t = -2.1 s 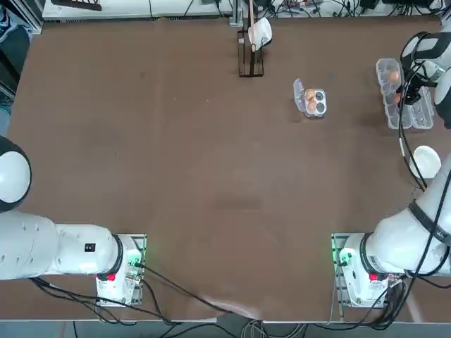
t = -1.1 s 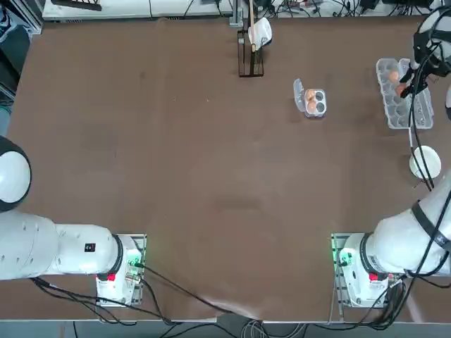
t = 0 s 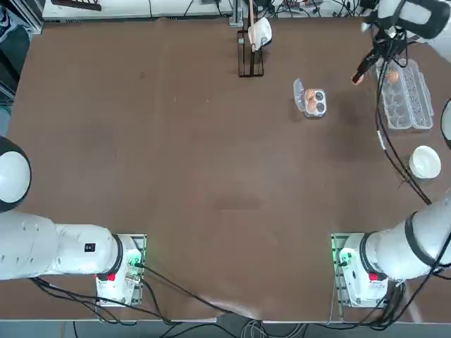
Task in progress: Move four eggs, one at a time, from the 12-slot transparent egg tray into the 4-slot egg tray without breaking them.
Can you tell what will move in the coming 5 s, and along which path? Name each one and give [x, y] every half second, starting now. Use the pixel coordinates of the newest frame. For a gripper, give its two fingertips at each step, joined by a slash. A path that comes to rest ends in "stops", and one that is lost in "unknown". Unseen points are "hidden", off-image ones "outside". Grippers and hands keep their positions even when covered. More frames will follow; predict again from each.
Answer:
brown egg: [358, 78] [335, 84] [326, 92] [324, 95] [323, 98] [322, 102] [321, 105] stops
right gripper: [354, 80]/[360, 74] [331, 86]/[339, 80] [323, 94]/[330, 88] [320, 97]/[329, 91] [319, 100]/[327, 95] [318, 102]/[327, 98] [317, 104]/[328, 99] [317, 100]/[330, 95] [339, 90]/[351, 83] [367, 78]/[378, 69] [387, 83]/[392, 68]

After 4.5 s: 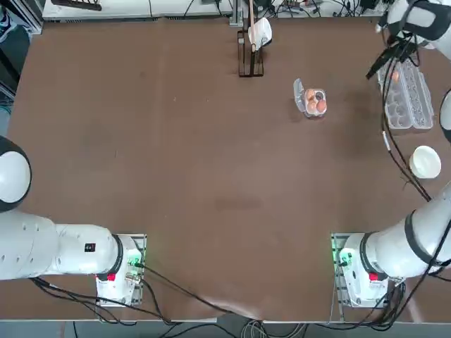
right gripper: [367, 78]/[378, 69] [387, 83]/[392, 68] [400, 84]/[400, 65] [401, 81]/[399, 62] [400, 80]/[397, 61] [396, 83]/[394, 64] [397, 85]/[395, 68] [394, 86]/[392, 68] stops

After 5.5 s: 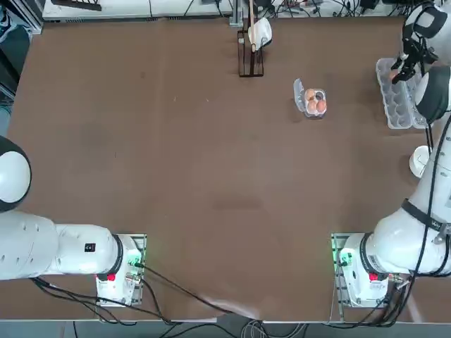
brown egg: [395, 75] [398, 67] [389, 67] [366, 67] [348, 68] [329, 73] [327, 79] [325, 84] [325, 87] [324, 90] [324, 91]
right gripper: [393, 82]/[393, 68] [396, 75]/[396, 60] [386, 73]/[389, 61] [362, 71]/[368, 61] [343, 70]/[351, 63] [324, 75]/[333, 70] [322, 81]/[331, 76] [320, 86]/[330, 82] [320, 88]/[330, 84] [320, 92]/[330, 88] [319, 92]/[330, 89]

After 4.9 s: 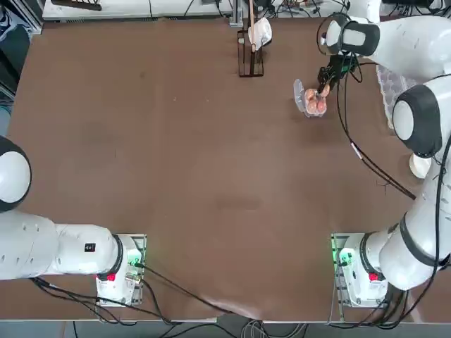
right gripper: [319, 92]/[330, 89] [317, 93]/[330, 89] [316, 93]/[330, 89] [316, 87]/[330, 84] [331, 56]/[348, 52] [345, 29]/[364, 26] [351, 18]/[371, 15] outside outside outside outside

